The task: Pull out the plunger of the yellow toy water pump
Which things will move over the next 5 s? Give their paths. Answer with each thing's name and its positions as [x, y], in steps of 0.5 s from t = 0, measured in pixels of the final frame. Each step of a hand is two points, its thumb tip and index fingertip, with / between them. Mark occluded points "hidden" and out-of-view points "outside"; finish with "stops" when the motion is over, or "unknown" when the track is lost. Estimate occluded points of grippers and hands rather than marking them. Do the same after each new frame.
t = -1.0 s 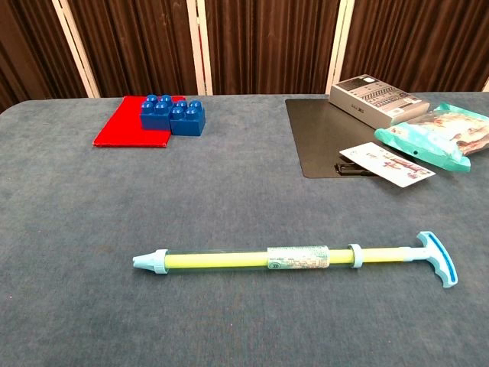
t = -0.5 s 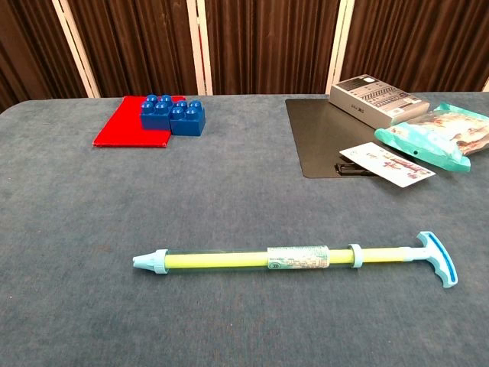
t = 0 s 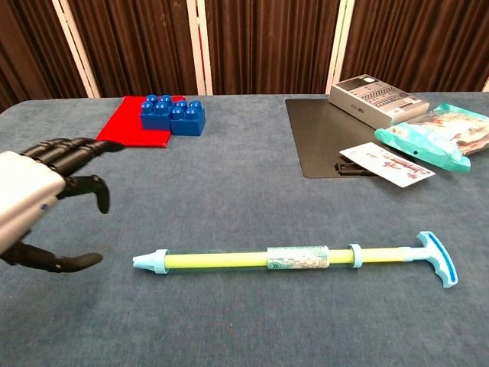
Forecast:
yellow and blue toy water pump: [296, 258] [296, 258] [295, 251] [290, 231] [303, 232] [307, 244] [316, 247] [325, 252] [327, 238] [333, 219] [348, 190]
left robot hand: [101, 257]/[105, 212] [167, 277]/[173, 232] [184, 272]/[184, 239] [195, 261]/[188, 237] [206, 260]/[200, 234] [207, 271]/[201, 245] [212, 273]/[206, 247] [218, 275]/[211, 248] [217, 271]/[210, 242] [204, 263]/[197, 230] [174, 256]/[168, 221]
right robot hand: outside outside outside outside outside [449, 278]/[418, 213] [420, 276]/[403, 231] [416, 255]/[421, 241] [440, 233]/[440, 218] [466, 204]/[463, 190] [487, 167]/[487, 154]

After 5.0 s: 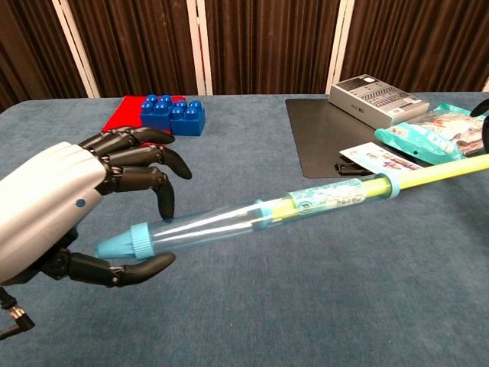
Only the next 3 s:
yellow and blue toy water pump: [348, 190] [364, 164] [371, 156] [378, 156] [344, 196] [345, 219] [344, 217]
left robot hand: [174, 256]/[168, 221] [133, 250]/[130, 211] [113, 247]/[110, 206] [127, 233]/[125, 197] [107, 196]/[94, 144] [41, 197]/[60, 114] outside

